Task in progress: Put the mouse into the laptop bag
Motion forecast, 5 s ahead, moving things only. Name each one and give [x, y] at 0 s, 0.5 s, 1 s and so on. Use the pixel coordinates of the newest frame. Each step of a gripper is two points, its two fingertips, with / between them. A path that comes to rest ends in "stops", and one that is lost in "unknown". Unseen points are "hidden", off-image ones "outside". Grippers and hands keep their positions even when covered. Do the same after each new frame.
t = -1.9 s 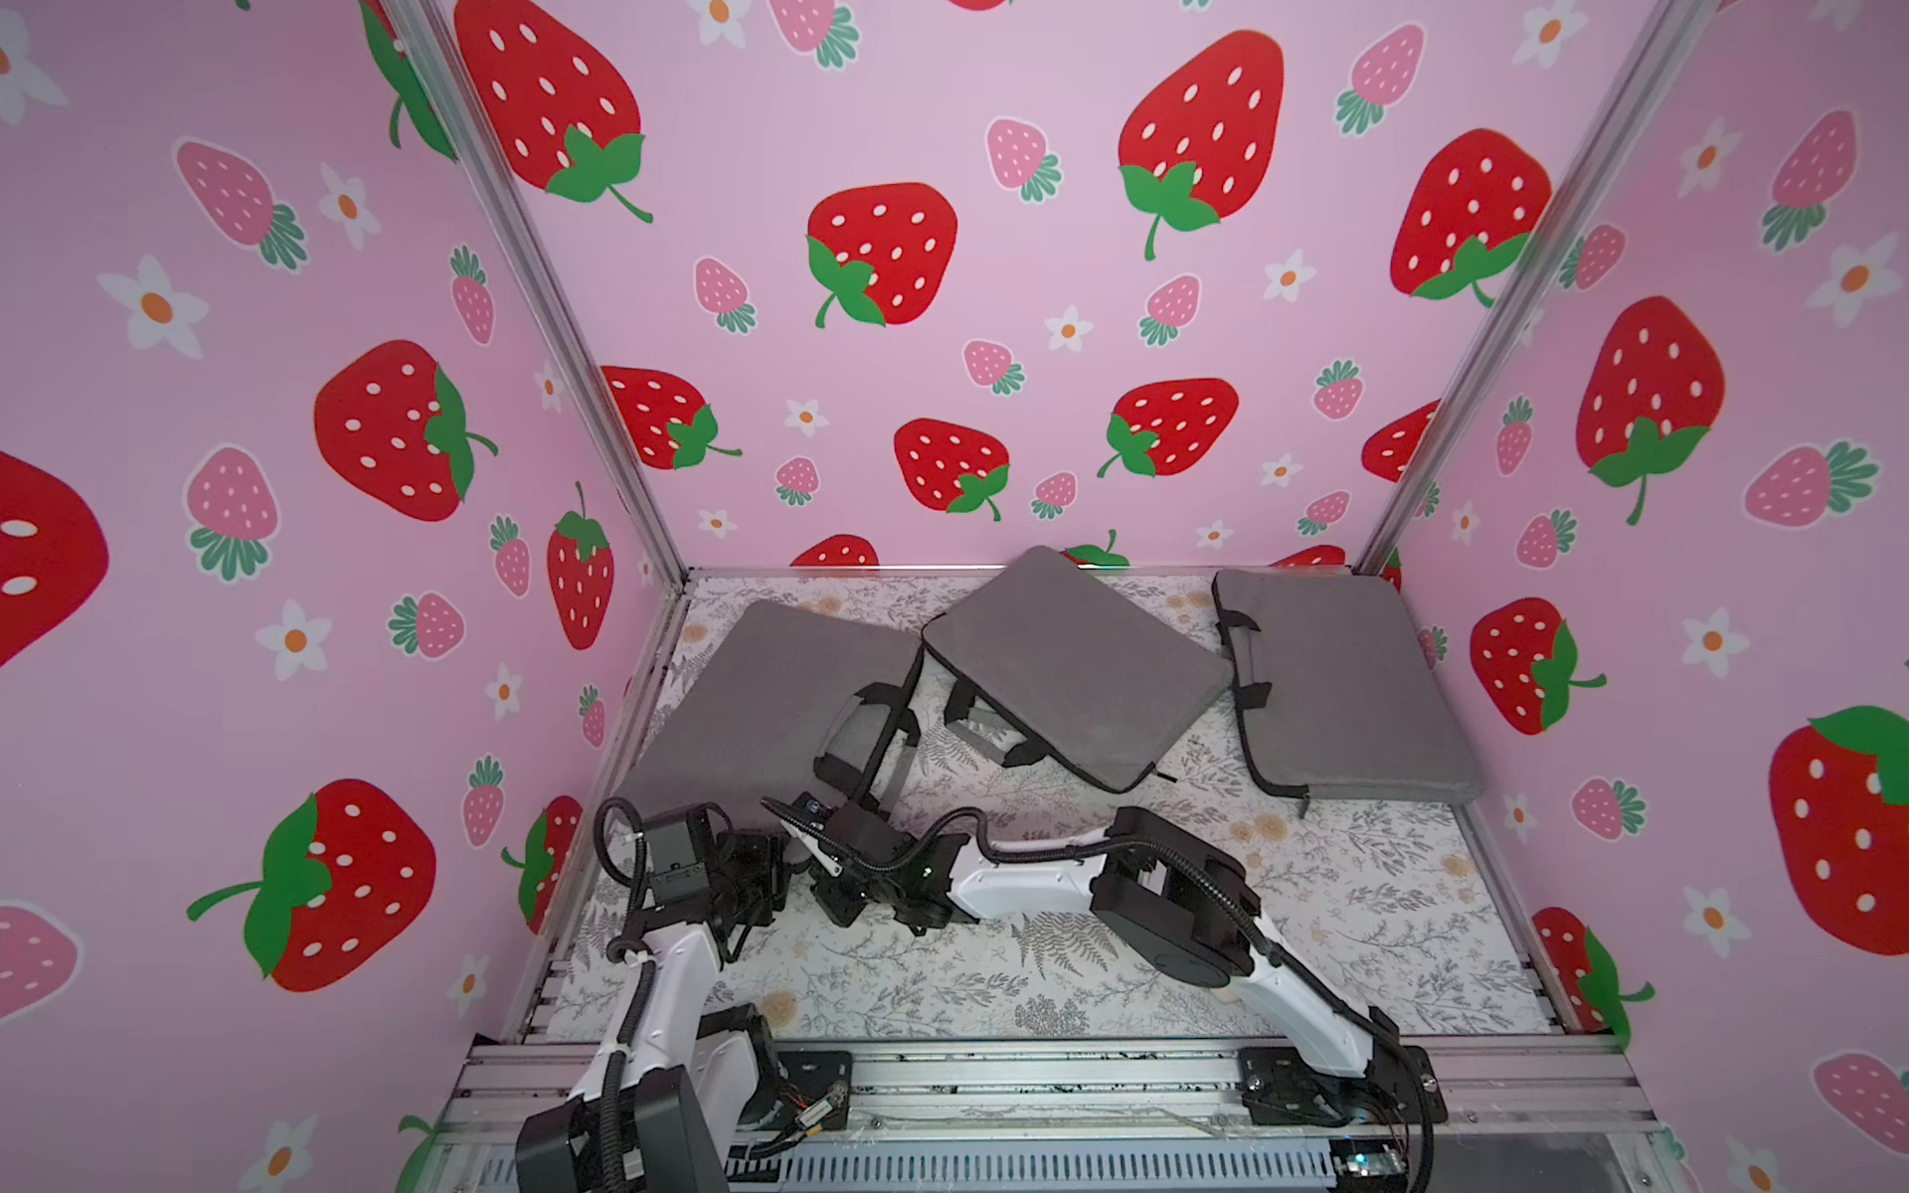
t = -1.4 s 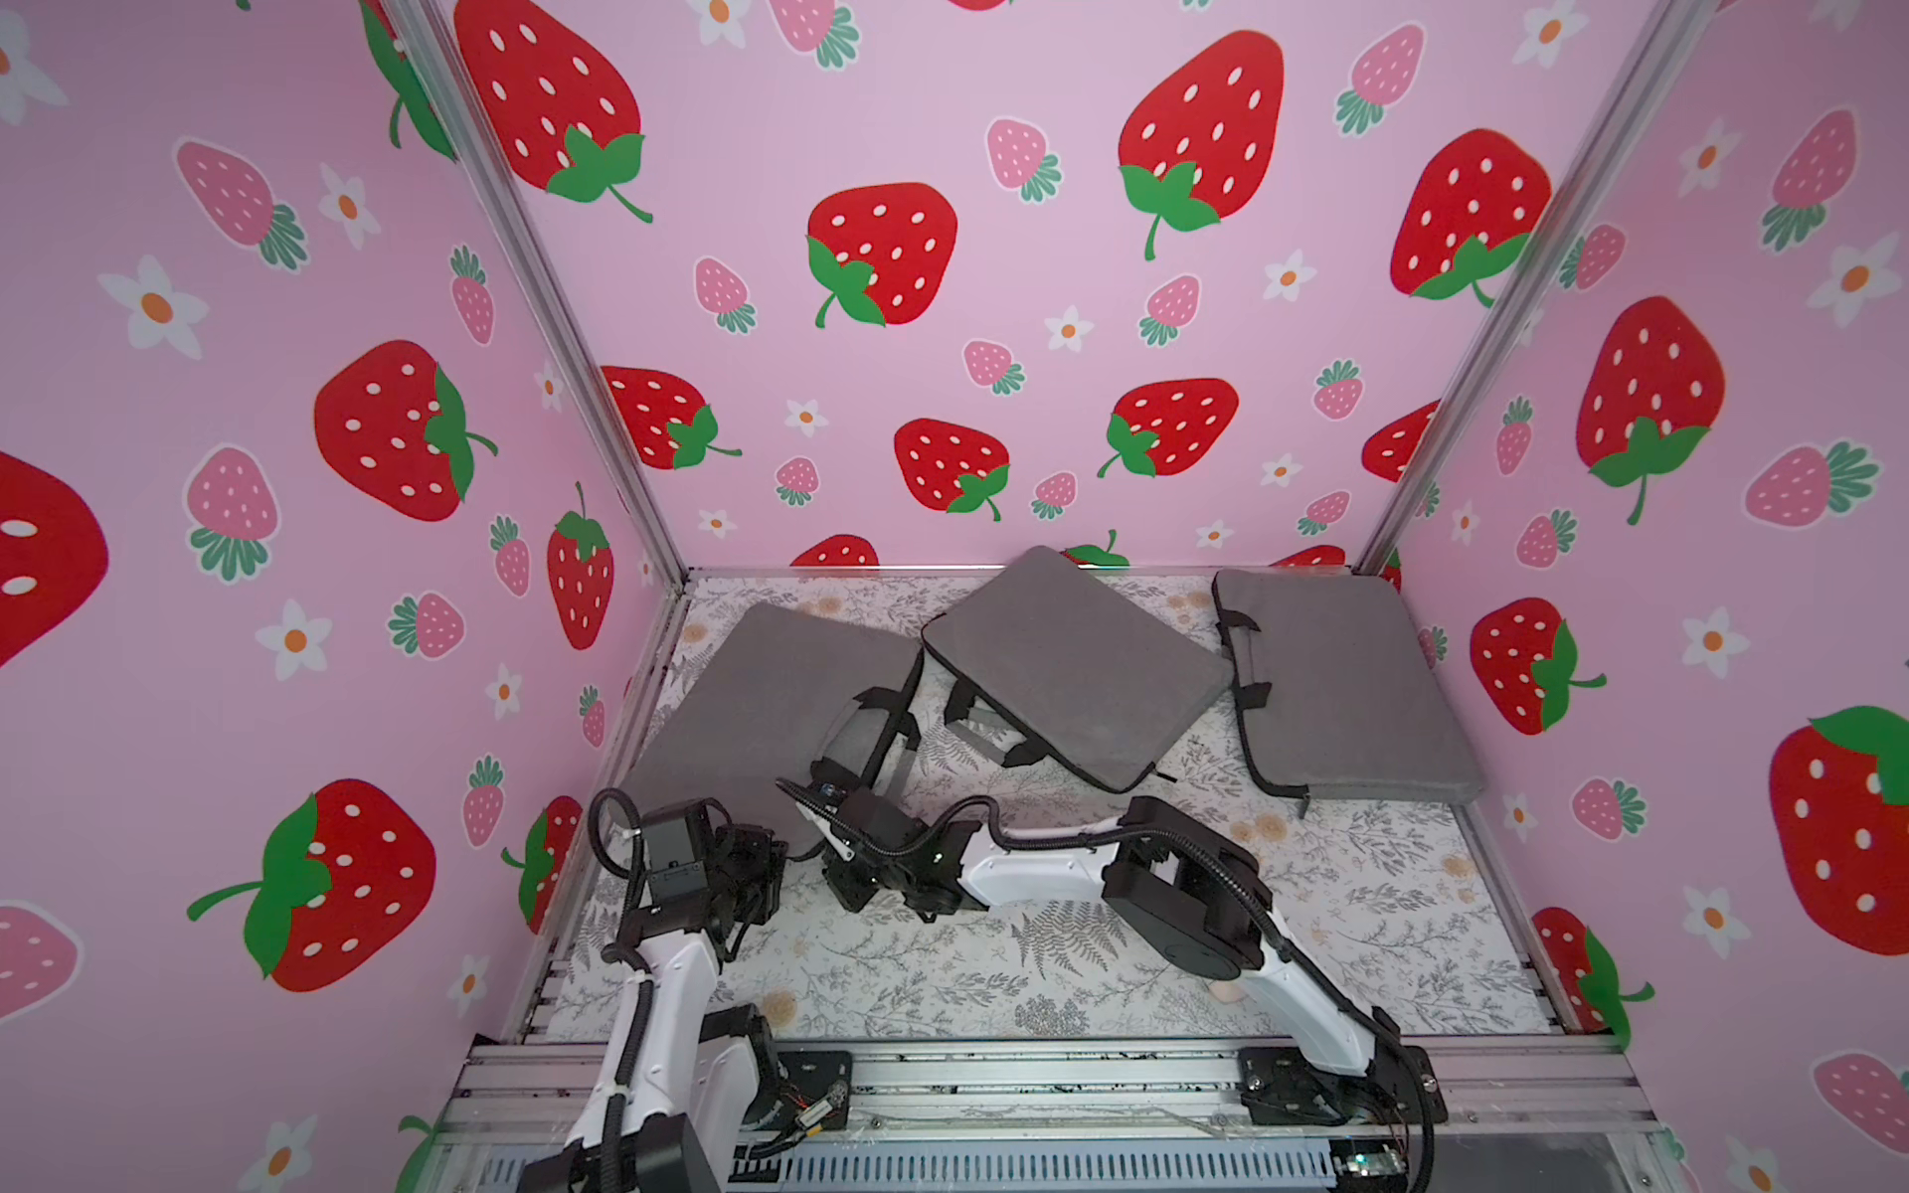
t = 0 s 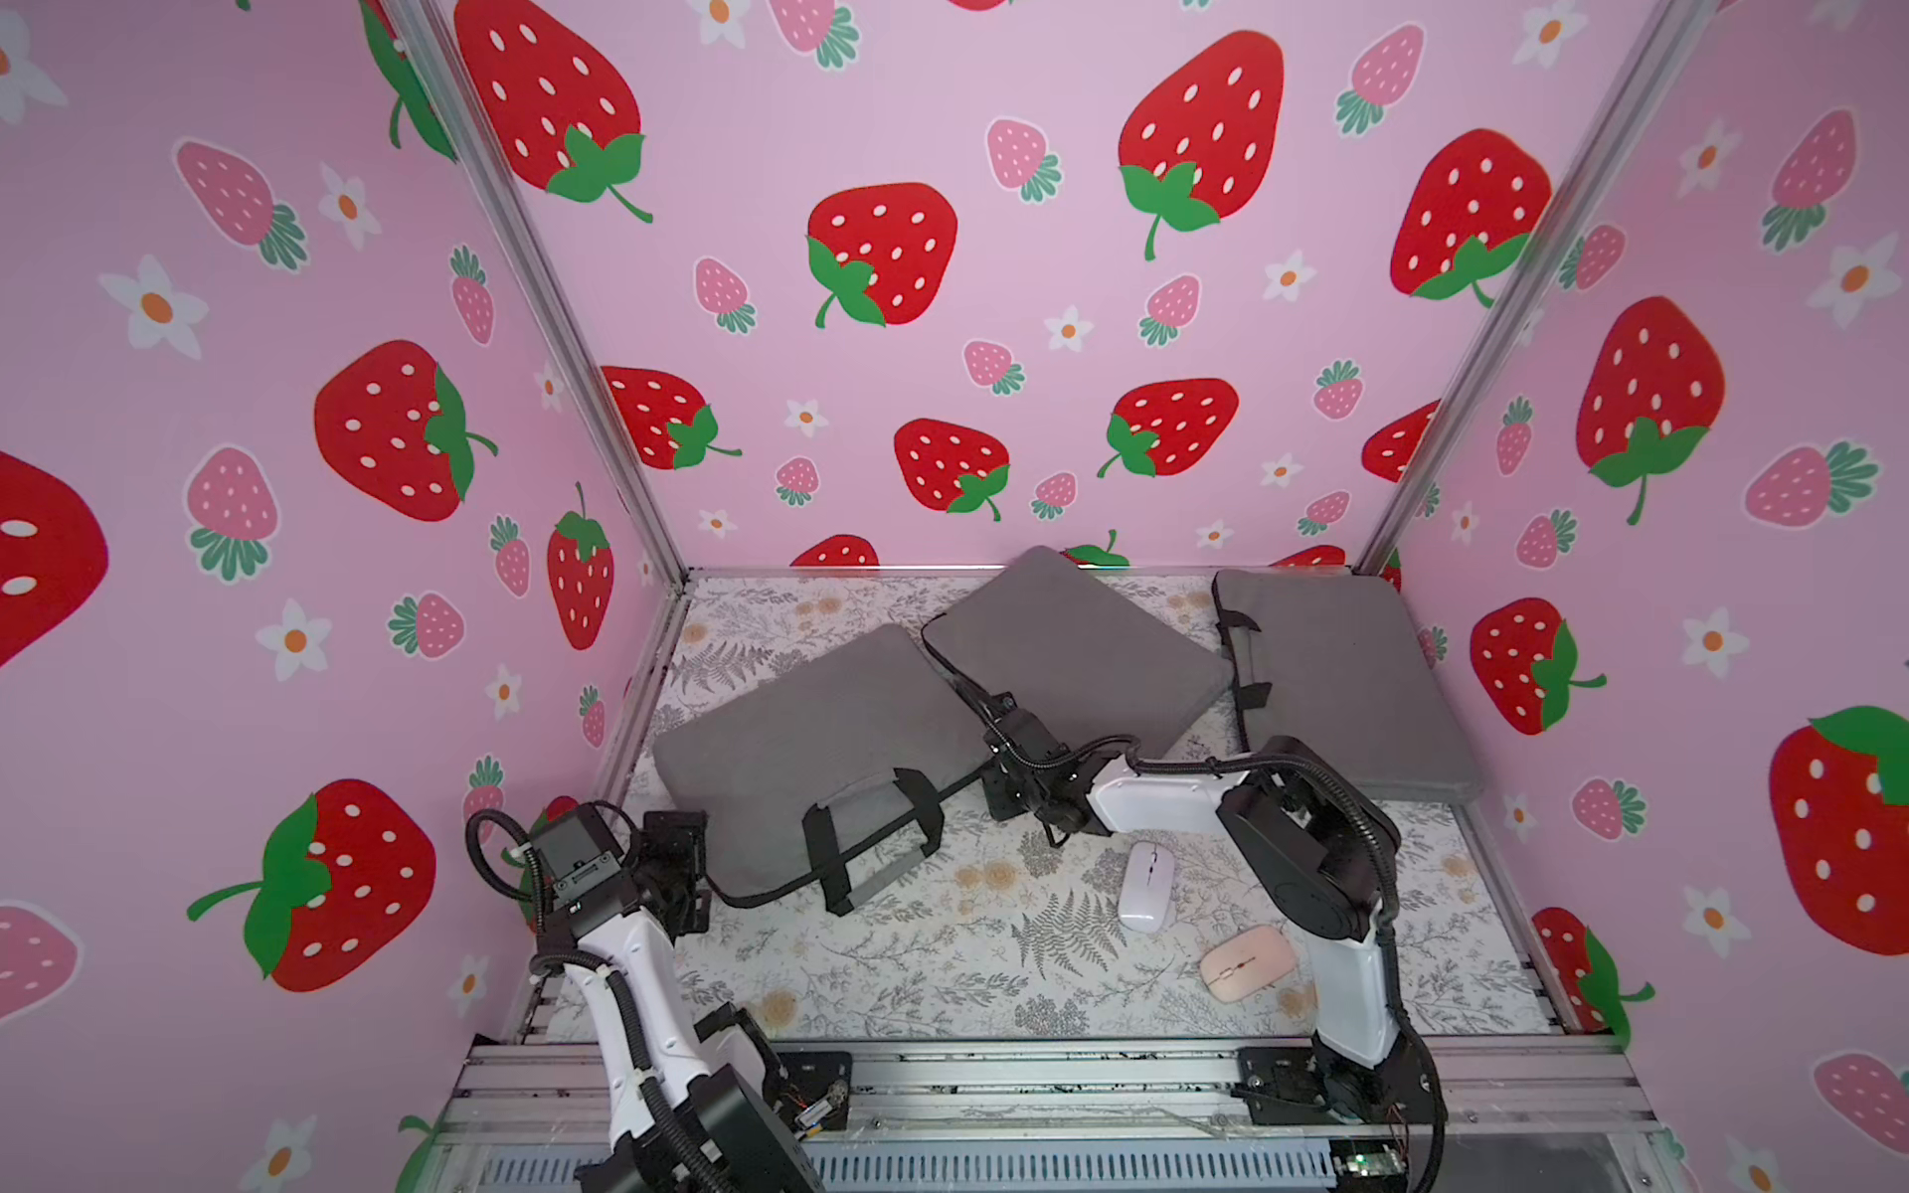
gray laptop bag: [823, 761] [801, 765] [778, 769] [774, 774] [773, 774] [773, 772] [792, 780] [843, 777] [861, 746] [859, 711] [859, 705]
robot's left gripper: [707, 887]/[704, 817] [813, 869]/[825, 796] [855, 860]/[879, 793] [857, 840]/[857, 840] [845, 840]/[846, 838] [808, 850]/[829, 795] [758, 912]/[771, 836] [753, 865]/[779, 794] [792, 890]/[801, 818] [820, 869]/[831, 813] [838, 833]/[839, 831]
robot's right gripper: [998, 776]/[998, 776] [970, 810]/[971, 809] [919, 865]/[921, 864] [900, 876]/[902, 875] [933, 858]/[934, 857] [933, 838]/[934, 837] [918, 871]/[919, 870] [856, 957]/[857, 956] [866, 874]/[867, 874] stops

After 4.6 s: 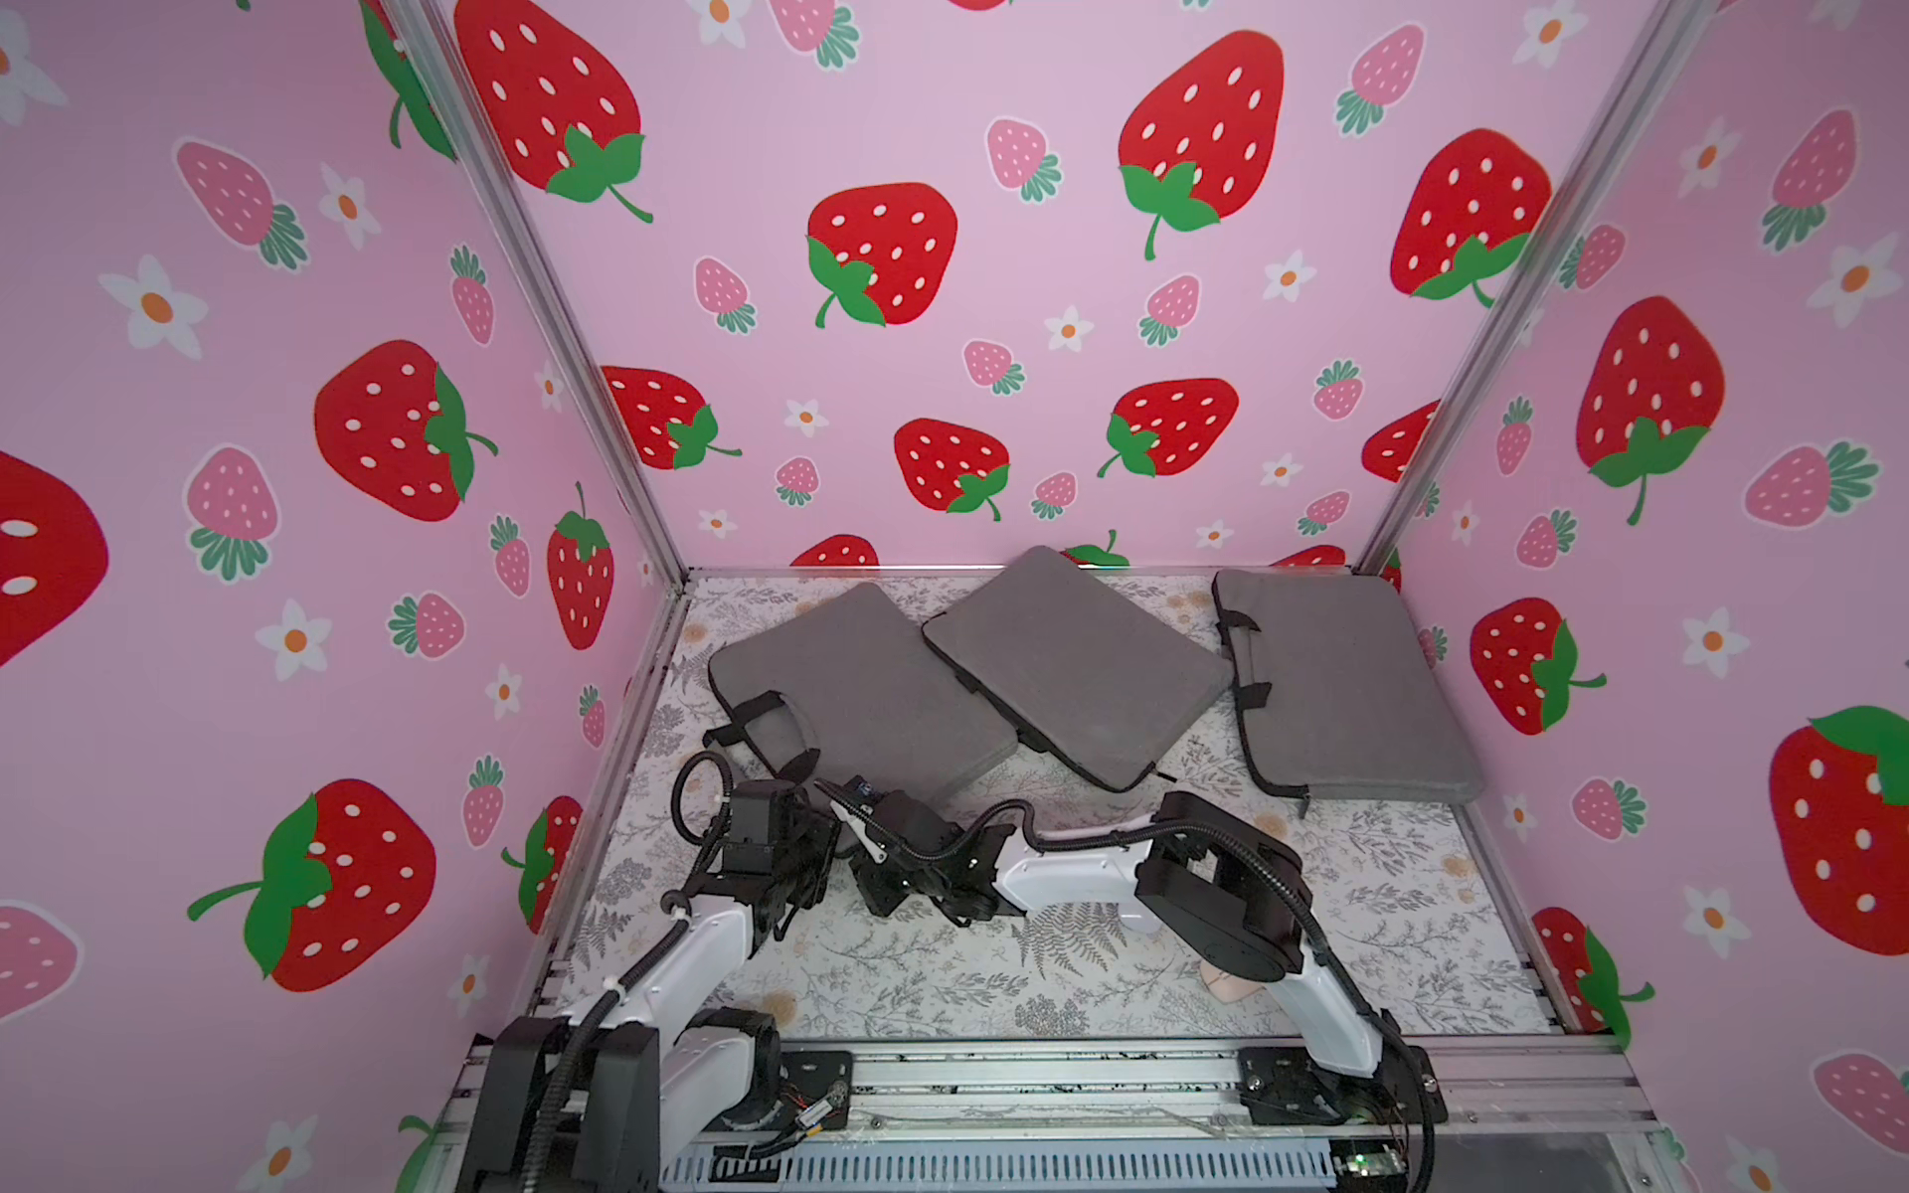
gray laptop bag: [859, 704] [859, 706] [852, 715] [841, 727] [828, 732] [807, 741] [788, 742] [783, 717] [778, 698] stops
robot's left gripper: [825, 860]/[835, 817] [840, 834]/[841, 832] [831, 832]/[831, 830] [779, 851]/[781, 840] [746, 869]/[768, 810] [694, 861]/[725, 794] [693, 910]/[710, 835] [747, 892]/[756, 826] [750, 821]/[765, 762] [755, 819]/[778, 763] [760, 805]/[784, 752]
robot's right gripper: [849, 867]/[850, 866] [872, 863]/[873, 862] [886, 848]/[892, 844] [954, 816]/[1009, 787] [931, 777]/[974, 759] [884, 837]/[922, 814] [862, 872]/[899, 844] [847, 858]/[884, 831] [852, 821]/[900, 789] [1038, 753]/[1095, 720] [1172, 776]/[1215, 774]

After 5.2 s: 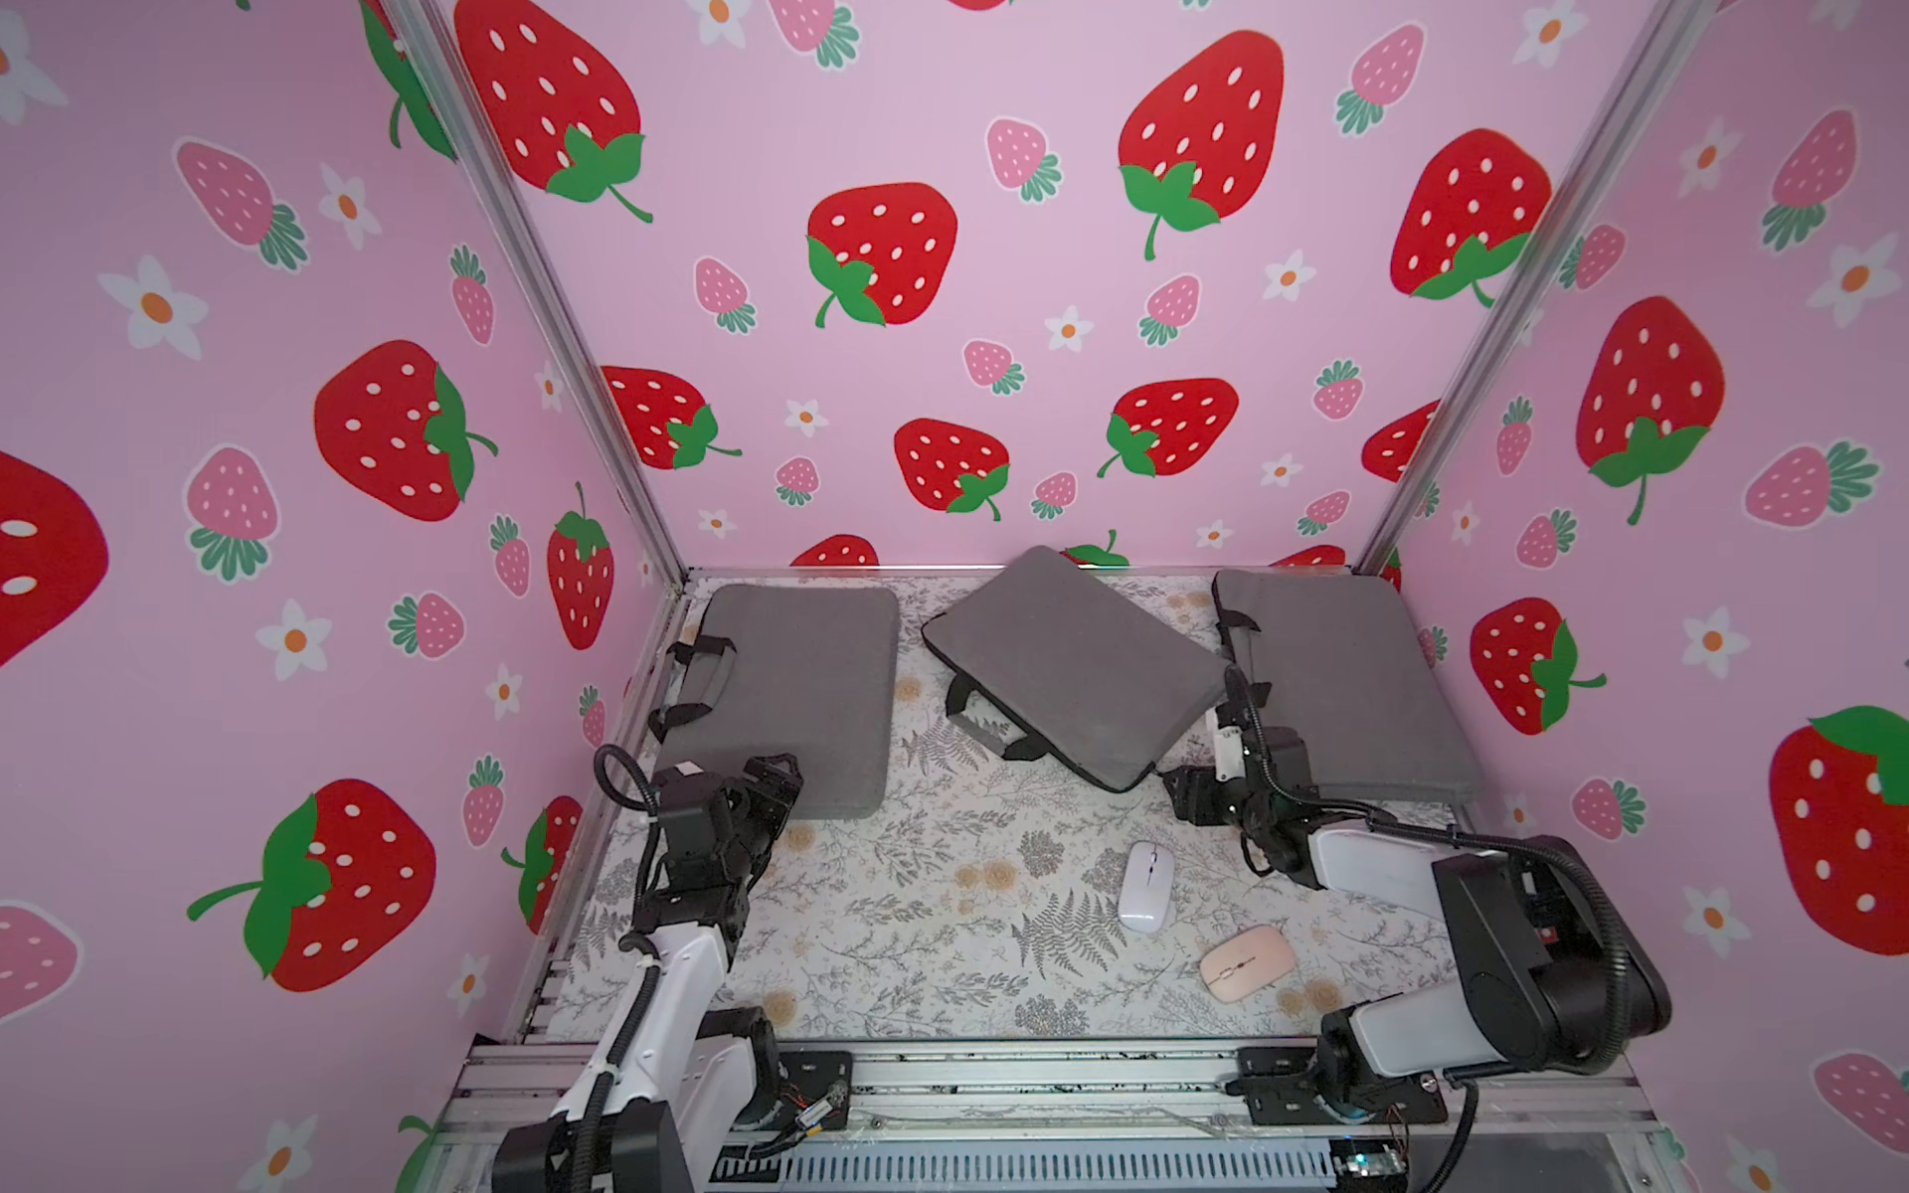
robot's left gripper: [768, 812]/[791, 759] [776, 818]/[798, 765] [776, 816]/[798, 763] [776, 816]/[798, 763] [877, 781]/[915, 748] [1029, 791]/[1070, 766] [1084, 765]/[1085, 764] [1091, 762]/[1093, 761] [1083, 788]/[1118, 764] [968, 746]/[999, 714] [949, 742]/[975, 714]
robot's right gripper: [1165, 777]/[1207, 777] [1142, 774]/[1174, 772] [1133, 784]/[1155, 781] [1147, 785]/[1160, 783] [1151, 789]/[1152, 789] [1154, 810]/[1155, 810] [1145, 817]/[1146, 817] [1121, 825]/[1122, 824] [1115, 829]/[1116, 828] [1187, 806]/[1189, 806] [1212, 816]/[1214, 816]

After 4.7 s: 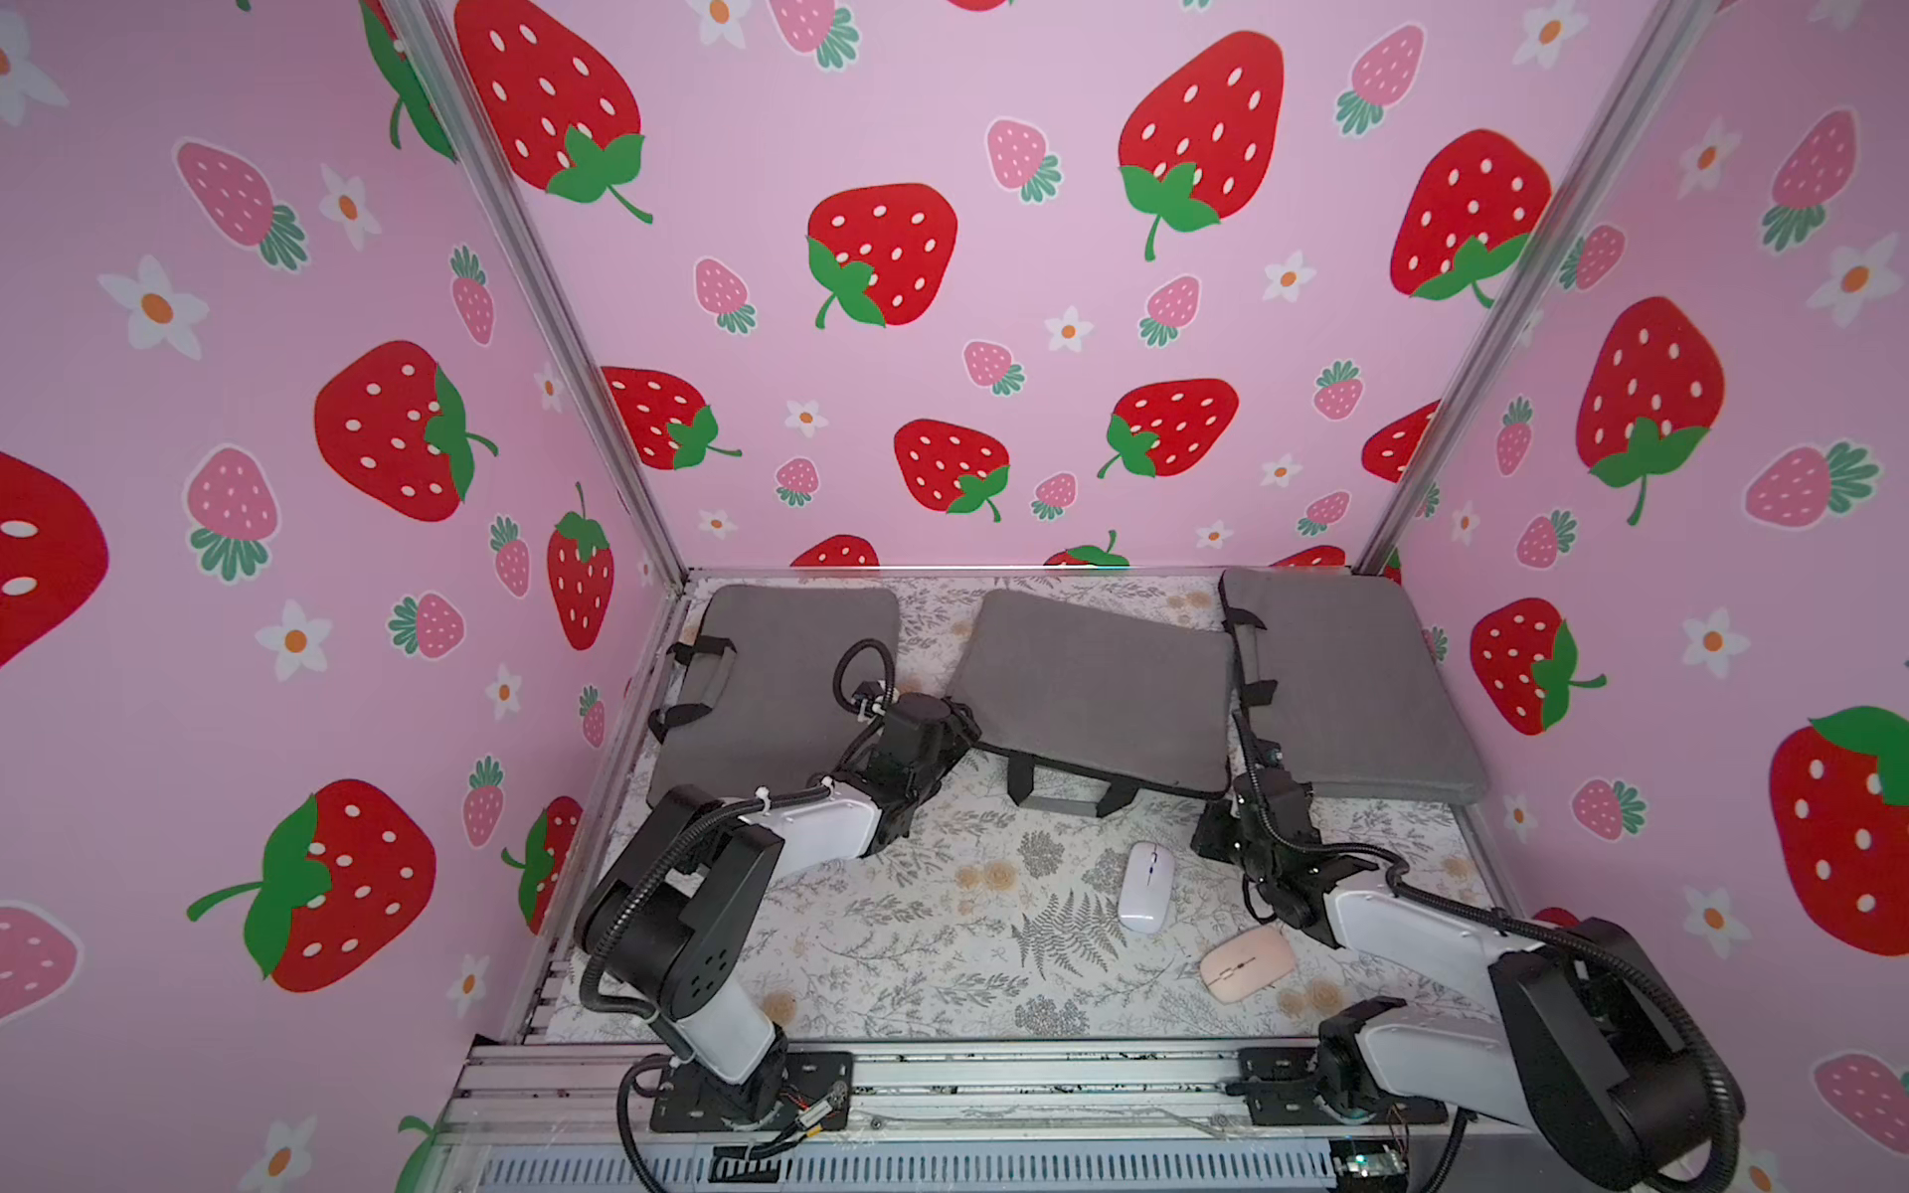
robot's left gripper: [938, 743]/[968, 710] [971, 722]/[972, 722] [973, 721]/[975, 718] [981, 789]/[994, 777] [964, 800]/[999, 770] [992, 762]/[997, 757] [1005, 751]/[1006, 750] [1000, 799]/[1010, 791] [992, 808]/[1031, 773] [1033, 738]/[1043, 726] [1047, 728]/[1050, 725]
robot's right gripper: [1209, 810]/[1211, 811] [1210, 816]/[1212, 816] [1115, 806]/[1117, 806] [1099, 797]/[1100, 797] [1161, 782]/[1163, 782] [1167, 785]/[1168, 785] [1048, 814]/[1049, 813] [1055, 823]/[1056, 823] [1141, 781]/[1143, 781] [1144, 784]/[1145, 784] [1125, 803]/[1127, 803]

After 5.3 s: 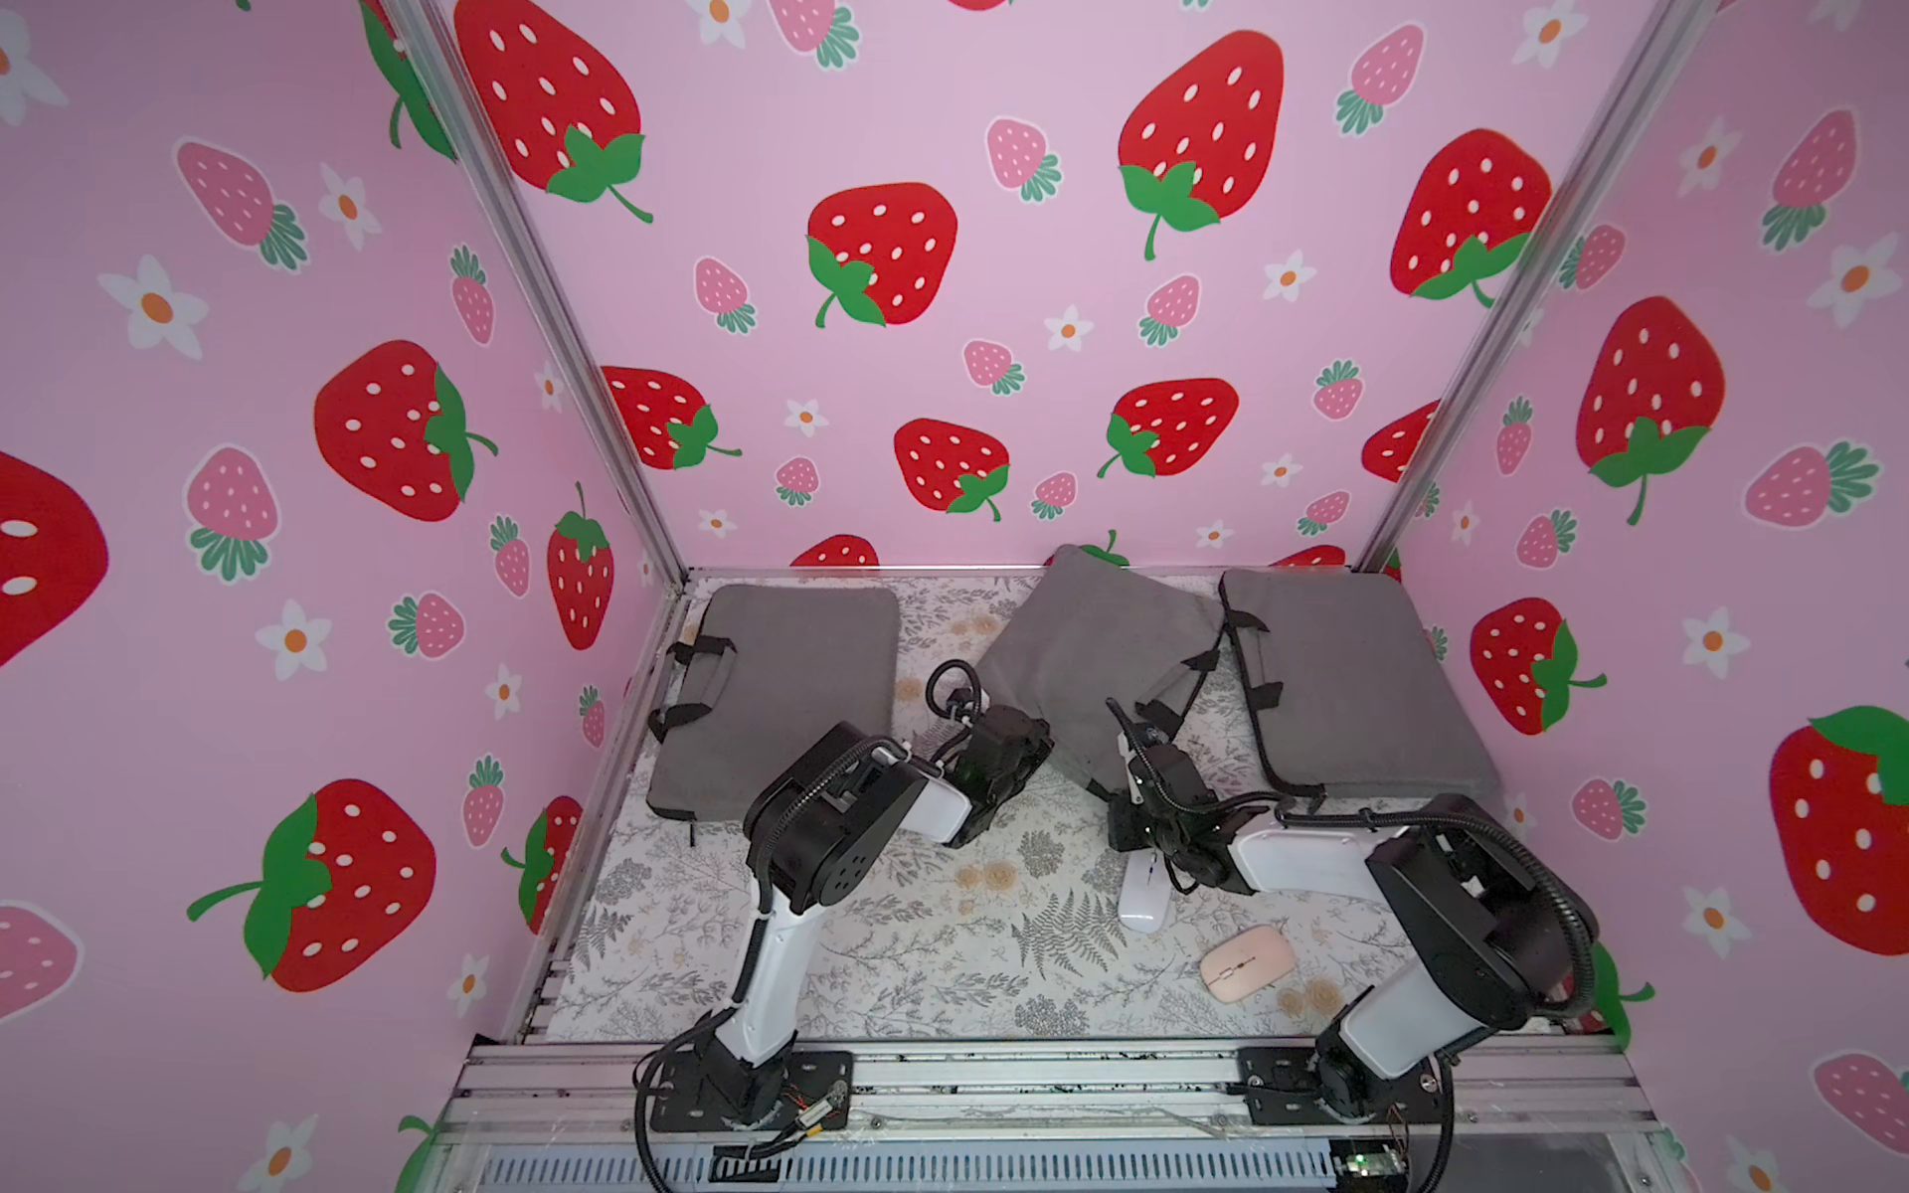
gray laptop bag: [1095, 665] [1032, 689] stops
robot's left gripper: [1046, 732]/[1049, 729] [1010, 770]/[1012, 766] [1008, 773]/[1010, 769] [1008, 776]/[1011, 772] [1007, 791]/[1018, 778] [1000, 811]/[1036, 787] [971, 843]/[1016, 829] [948, 859]/[993, 846] [929, 860]/[969, 845] stops
robot's right gripper: [1111, 806]/[1112, 806] [1105, 814]/[1106, 814] [1106, 841]/[1107, 840] [1084, 846]/[1085, 846] [1074, 836]/[1075, 836] [1075, 844]/[1116, 835] [1118, 825]/[1183, 824] [1178, 881]/[1259, 898] [1179, 908]/[1257, 924] [1124, 903]/[1188, 907] [1120, 894]/[1180, 886]

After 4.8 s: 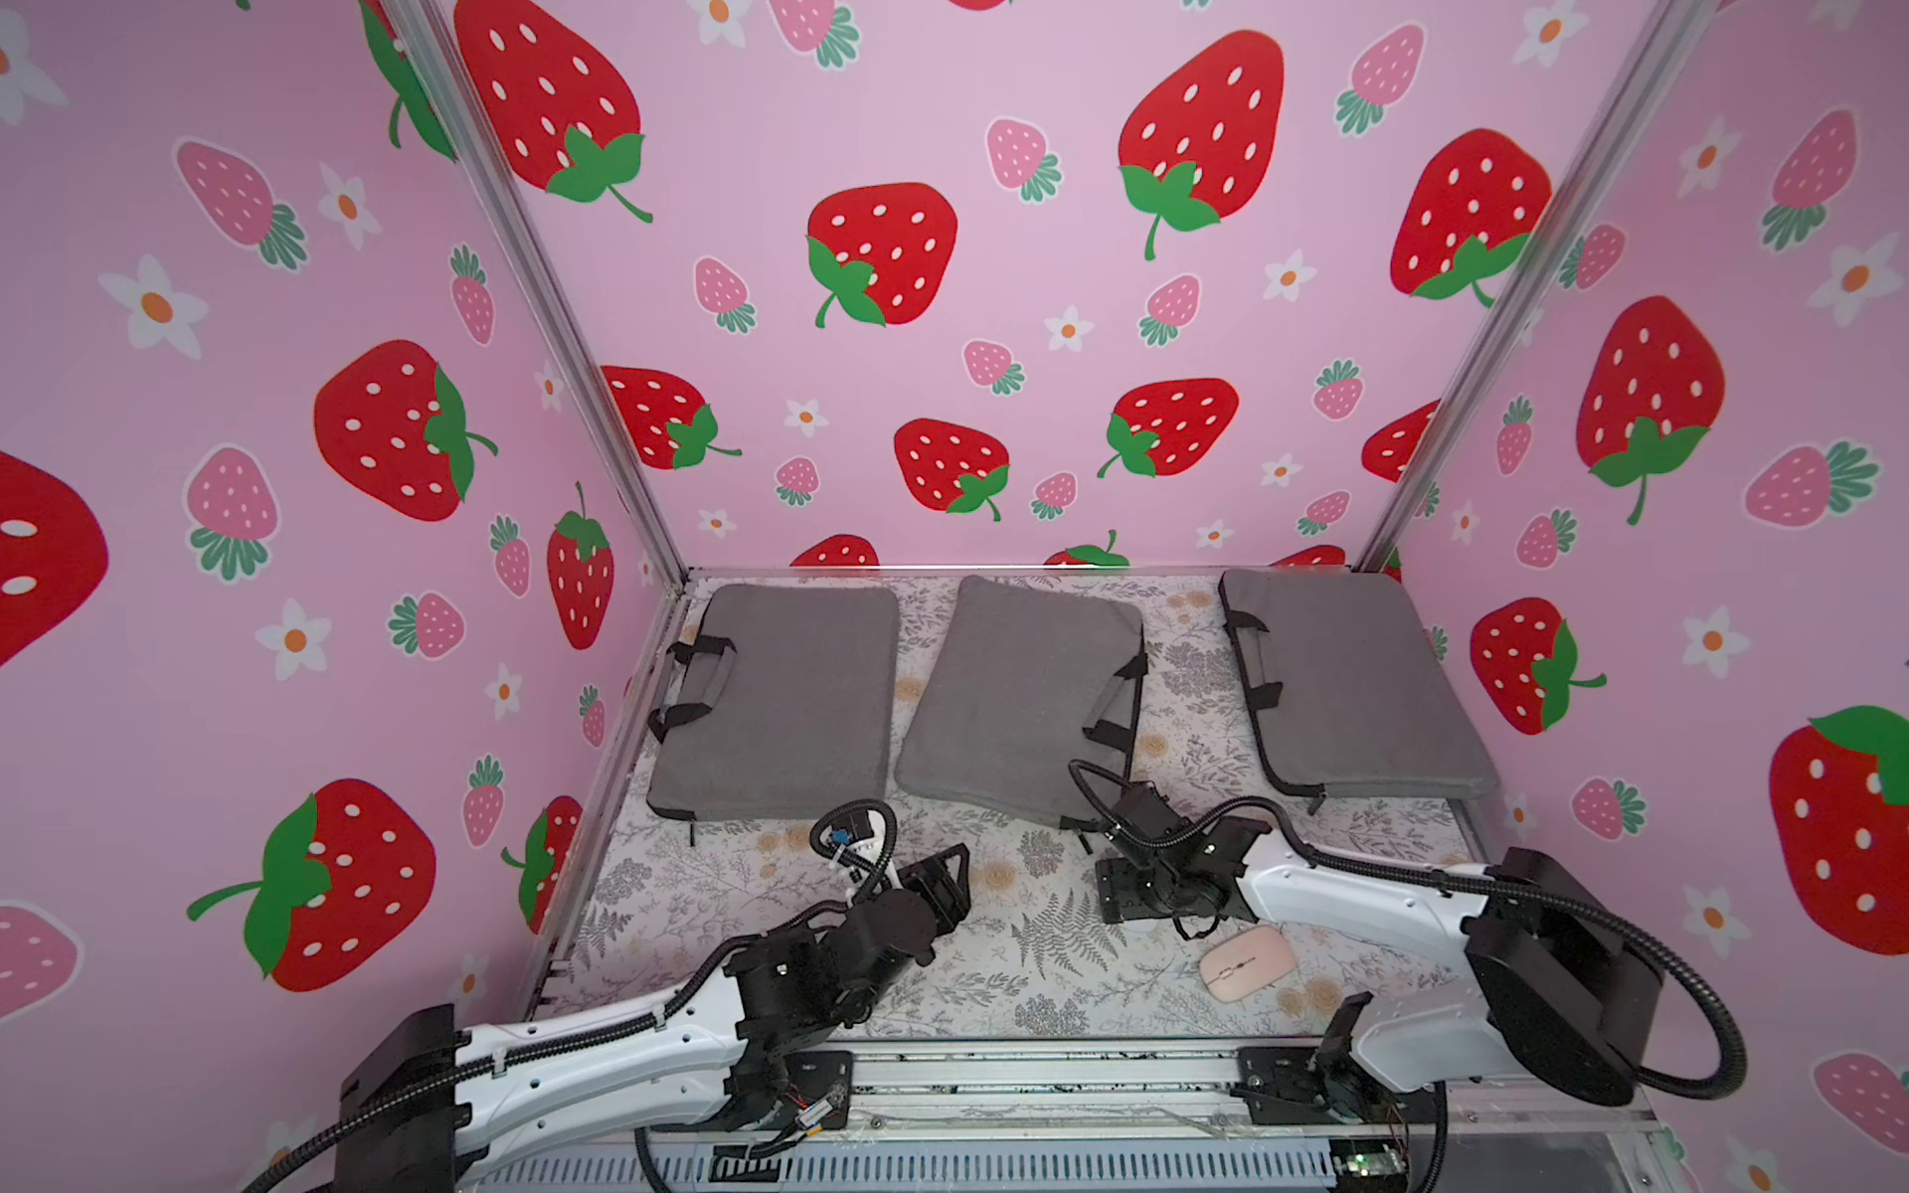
white computer mouse: hidden hidden [1136, 883] hidden hidden [1214, 844] [1214, 849] [1209, 839] [1195, 770] [1172, 690] [1159, 664]
robot's left gripper: [926, 865]/[965, 850] [927, 865]/[965, 849] [937, 811]/[989, 794] [960, 788]/[1008, 772] [967, 787]/[1015, 772] [1051, 734]/[1102, 728] [1079, 727]/[1125, 735] [1111, 726]/[1113, 727] [1149, 679]/[1151, 679] [1153, 689]/[1155, 689] [1159, 691]/[1161, 691]
robot's right gripper: [1103, 894]/[1163, 889] [1112, 895]/[1166, 885] [1132, 850]/[1178, 850] [1099, 899]/[1152, 889] [1113, 897]/[1156, 891] [1176, 853]/[1218, 860] [1195, 863]/[1235, 874] [1187, 855]/[1225, 866] [1176, 776]/[1209, 794] [1136, 679]/[1163, 698] [1117, 652]/[1146, 674]

